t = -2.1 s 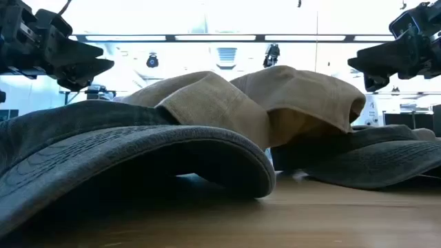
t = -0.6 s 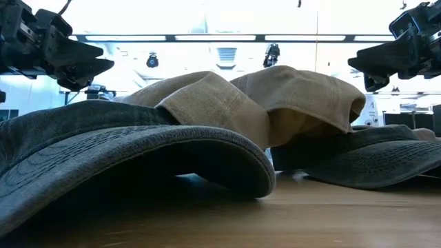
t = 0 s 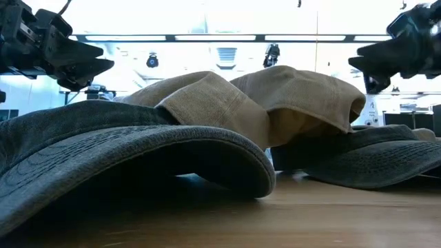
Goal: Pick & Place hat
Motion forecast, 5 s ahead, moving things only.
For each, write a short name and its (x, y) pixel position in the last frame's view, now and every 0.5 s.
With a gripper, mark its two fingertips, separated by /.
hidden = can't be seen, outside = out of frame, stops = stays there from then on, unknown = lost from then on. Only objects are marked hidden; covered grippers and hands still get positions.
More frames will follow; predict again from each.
dark grey baseball cap: (365, 156) (365, 156) (365, 156) (365, 156) (365, 156) (365, 156) (364, 155) (363, 155) (353, 141) (311, 71) (276, 23)
tan baseball cap with white label: (293, 107) (293, 107) (293, 107) (293, 107) (293, 107) (293, 107) (292, 108) (291, 109) (288, 109) (274, 104) (263, 103)
robot's right gripper: (357, 53)/(350, 62) (388, 18)/(377, 35) (329, 73)/(330, 85) (333, 35)/(332, 48) (404, 26)/(395, 41) outside outside outside/(437, 132) (412, 155)/(404, 132) (414, 38)/(414, 38) outside

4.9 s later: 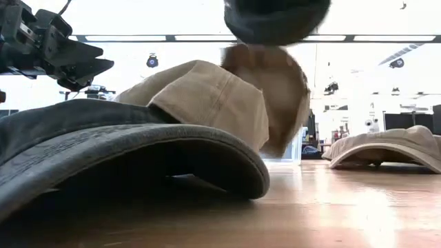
dark grey baseball cap: (277, 15) (274, 56) (271, 98) (265, 116) (265, 116) (265, 116) (265, 116) hidden hidden hidden hidden
dark grey baseball cap: (117, 155) (117, 155) (117, 155) (117, 155) (117, 155) (117, 155) (117, 155) (117, 155) (117, 155) (145, 148) (191, 136)
tan baseball cap: (189, 116) (189, 116) (189, 116) (189, 116) (189, 116) (189, 116) (189, 116) (189, 116) (189, 116) (182, 121) (170, 128)
tan baseball cap with white label: (263, 100) (262, 115) (261, 130) (254, 132) stops
robot's left gripper: (110, 68)/(101, 57) (110, 68)/(101, 57) (110, 68)/(101, 57) (110, 68)/(101, 57) (110, 68)/(101, 57) (114, 67)/(107, 61) (111, 64)/(108, 44) (88, 88)/(89, 65) (30, 145)/(35, 122) (26, 158)/(28, 134) (52, 146)/(45, 109)
robot's right gripper: outside (309, 7)/(309, 7) (286, 77)/(287, 77) (267, 83)/(277, 80) outside/(257, 8) outside/(314, 15) outside/(295, 31) outside/(323, 44) (186, 24)/(298, 147) (126, 95)/(175, 154) (176, 86)/(189, 102)

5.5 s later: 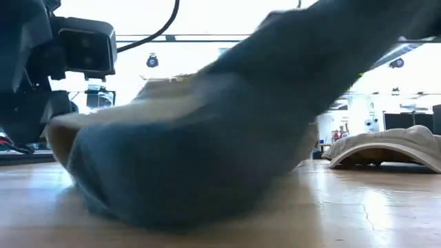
dark grey baseball cap: (238, 124) (279, 80) (287, 86) (253, 86) (240, 79) (238, 75) (238, 74) (238, 73) (224, 78) (207, 86) (293, 24)
tan baseball cap: (158, 136) (154, 109) (144, 121) (150, 148) (152, 155) (152, 155) (152, 155) (152, 155) (153, 155) (155, 155) (194, 151)
robot's left gripper: (26, 129)/(7, 85) outside outside outside outside outside outside outside outside outside outside

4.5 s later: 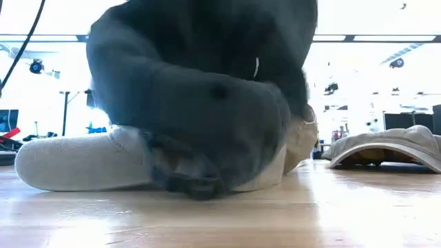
dark grey baseball cap: (207, 86) (293, 24) (265, 41) (279, 56) (284, 73) (274, 91) (264, 109) (264, 117) stops
tan baseball cap: (155, 155) (194, 151) (190, 152) stops
robot's left gripper: outside outside outside (260, 40)/(261, 40) (260, 34)/(260, 34) (255, 79)/(256, 79) (264, 98)/(267, 96) (237, 81)/(250, 73) (204, 10)/outside (131, 106)/(139, 93) (126, 151)/(137, 139)
robot's right gripper: outside outside outside outside outside outside outside outside outside/(418, 17) (340, 6)/(363, 50) (283, 76)/(317, 117)

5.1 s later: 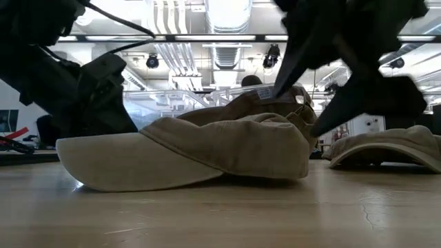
tan baseball cap: (188, 152) (228, 156) (248, 153) (253, 153) (227, 155) (209, 119) (182, 127) (163, 147) (152, 160) (189, 162) (172, 148)
tan baseball cap with white label: (251, 131) (234, 130) (230, 132) (228, 132) (247, 134) hidden hidden (229, 144) (193, 141) hidden hidden
robot's left gripper: (130, 155)/(141, 142) (156, 162)/(168, 141) (168, 126)/(171, 96) (219, 86)/(218, 83) (193, 143)/(193, 136) (125, 147)/(115, 129) (170, 142)/(181, 130) (138, 167)/(142, 162) (79, 162)/(77, 141) (111, 142)/(116, 117) (113, 145)/(116, 121)
robot's right gripper: (277, 101)/(311, 135) (275, 123)/(302, 142) (269, 35)/(289, 63) (332, 28)/(379, 83) (292, 158)/(342, 188) (272, 110)/(304, 127) outside/(351, 47) (122, 49)/(209, 149) (220, 133)/(258, 154) (276, 9)/(321, 51) (354, 115)/outside

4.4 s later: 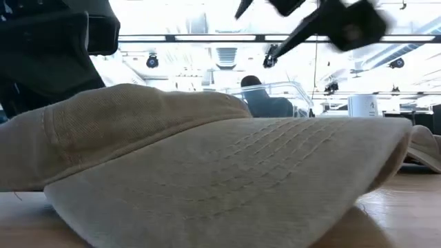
tan baseball cap: (193, 165) (176, 151) (159, 137) (144, 139) (139, 72) (196, 32) (197, 54) (181, 88) (168, 117) (170, 122) (172, 127)
robot's left gripper: (111, 142)/(116, 116) (116, 143)/(121, 120) (97, 153)/(96, 127) (112, 141)/(113, 115) outside outside outside outside (142, 9)/outside (131, 24)/(131, 7) (112, 97)/(108, 85)
robot's right gripper: (241, 25)/(277, 59) (368, 54)/outside (226, 73)/(281, 126) (205, 87)/(207, 89) outside outside (210, 23)/(210, 23) (193, 67)/(193, 67) (173, 100)/(175, 101) (186, 88)/(194, 95) (192, 31)/(197, 43)

